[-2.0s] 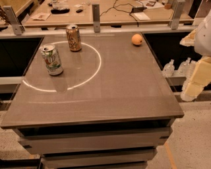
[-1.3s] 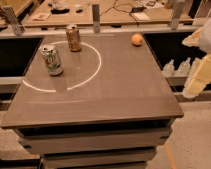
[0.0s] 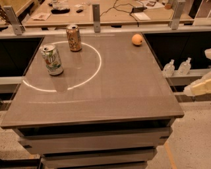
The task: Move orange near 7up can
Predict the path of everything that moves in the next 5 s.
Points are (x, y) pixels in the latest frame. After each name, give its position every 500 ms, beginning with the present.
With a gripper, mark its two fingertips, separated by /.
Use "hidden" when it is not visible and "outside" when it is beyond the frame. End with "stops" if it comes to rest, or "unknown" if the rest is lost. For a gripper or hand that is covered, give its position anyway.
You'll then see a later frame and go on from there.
robot gripper with yellow fingers: (185, 91)/(205, 52) (176, 90)/(202, 54) (173, 88)/(199, 54) (171, 87)/(196, 52) (167, 81)/(191, 49) (160, 74)/(184, 45) (153, 69)/(175, 43) (149, 65)/(172, 42) (146, 60)/(170, 40) (144, 56)/(170, 39) (141, 54)/(168, 38)

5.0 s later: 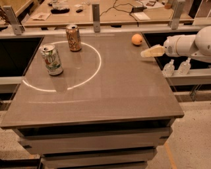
orange fruit: (137, 40) (137, 40) (137, 40) (137, 40) (137, 40) (137, 40) (137, 40) (137, 39) (138, 38) (139, 35) (140, 33)
robot gripper with yellow fingers: (141, 54)/(168, 38) (138, 49)/(164, 34) (134, 44)/(157, 31) (131, 42)/(151, 29) (128, 42)/(148, 30) (128, 43)/(145, 32) (129, 45)/(140, 34) (131, 43)/(138, 36) (133, 41)/(138, 36) (134, 38)/(139, 33) (135, 36)/(139, 31)

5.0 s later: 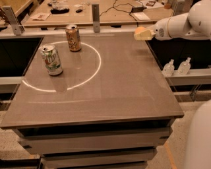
orange fruit: (140, 33) (138, 36) (131, 43) (124, 45) (120, 47) (111, 48) (100, 51) (87, 56) (75, 60) (68, 66) (62, 70)
robot gripper with yellow fingers: (135, 36)/(139, 31) (132, 40)/(136, 34) (125, 48)/(129, 41) (118, 50)/(121, 43) (114, 51)/(118, 44) (105, 54)/(109, 46) (95, 57)/(98, 49) (81, 62)/(84, 54) (70, 66)/(73, 58) (63, 72)/(66, 64) (56, 77)/(60, 68)

